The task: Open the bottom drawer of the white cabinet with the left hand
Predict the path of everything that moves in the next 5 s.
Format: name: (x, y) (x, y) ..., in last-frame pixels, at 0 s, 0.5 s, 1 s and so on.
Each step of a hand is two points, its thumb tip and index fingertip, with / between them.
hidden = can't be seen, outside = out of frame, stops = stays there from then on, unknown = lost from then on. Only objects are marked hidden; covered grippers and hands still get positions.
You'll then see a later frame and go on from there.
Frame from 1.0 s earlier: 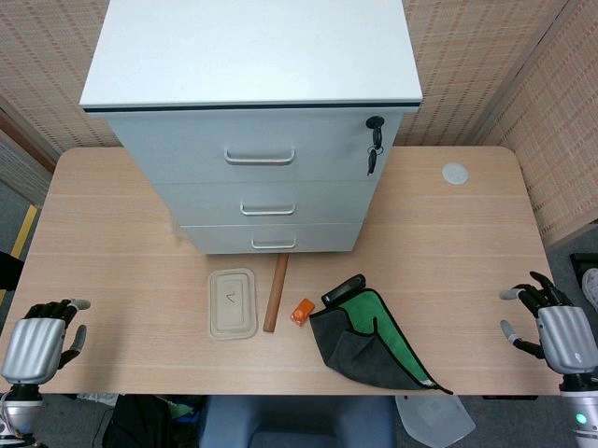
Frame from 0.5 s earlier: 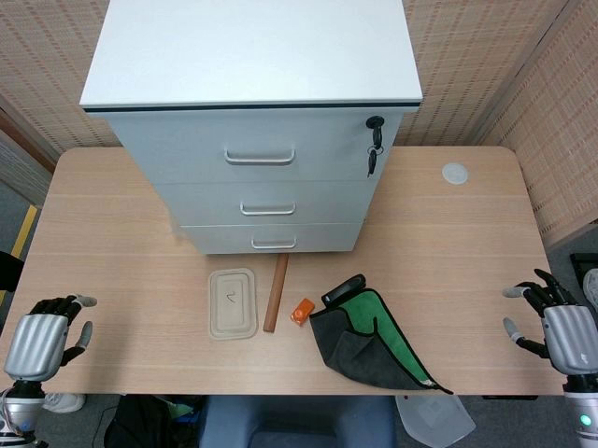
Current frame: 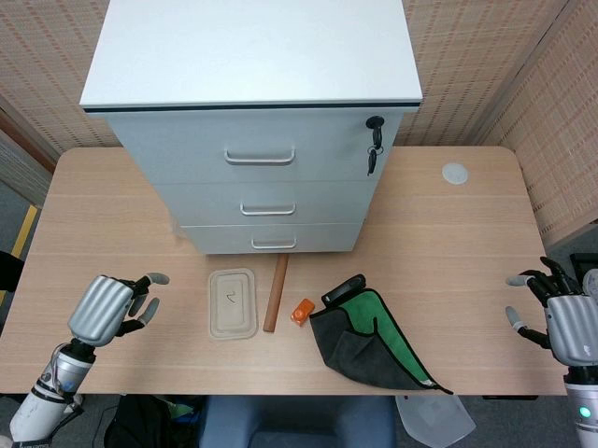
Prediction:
white cabinet drawer: (271, 237) (271, 237) (271, 237) (271, 237) (271, 238) (272, 242) (272, 248) (272, 254) (272, 262) (273, 268) (273, 271)
left robot hand: (156, 301)/(167, 280) (233, 281)/(253, 259) (257, 271)/(277, 245) (249, 262)/(263, 241) (248, 263)/(261, 245) (246, 274)/(260, 256) (245, 286)/(259, 269) (246, 300)/(261, 283) (250, 315)/(264, 298) (252, 329)/(267, 312) (254, 335)/(271, 318)
right robot hand: (509, 309)/(508, 281) (509, 308)/(508, 280) (514, 309)/(513, 282) (518, 311)/(517, 284) (518, 313)/(517, 286) (518, 313)/(517, 286) (518, 314)/(518, 286) (519, 314)/(518, 287) stops

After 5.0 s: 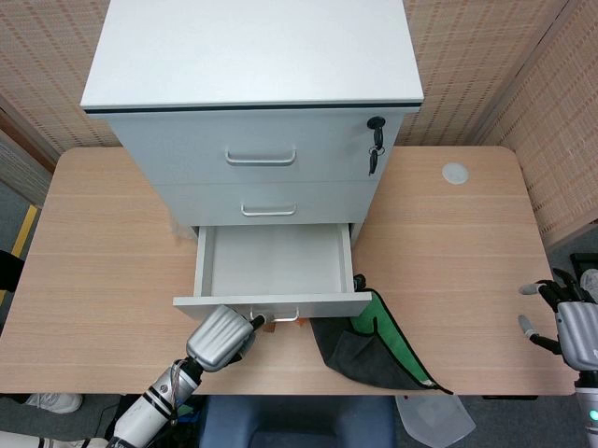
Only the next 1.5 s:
left robot hand: (254, 335)/(271, 318) (224, 315)/(236, 308) (125, 293)/(134, 294) (52, 306)/(62, 299)
right robot hand: (521, 317)/(520, 290) (520, 315)/(519, 288) (513, 312)/(512, 285) (507, 311)/(504, 285)

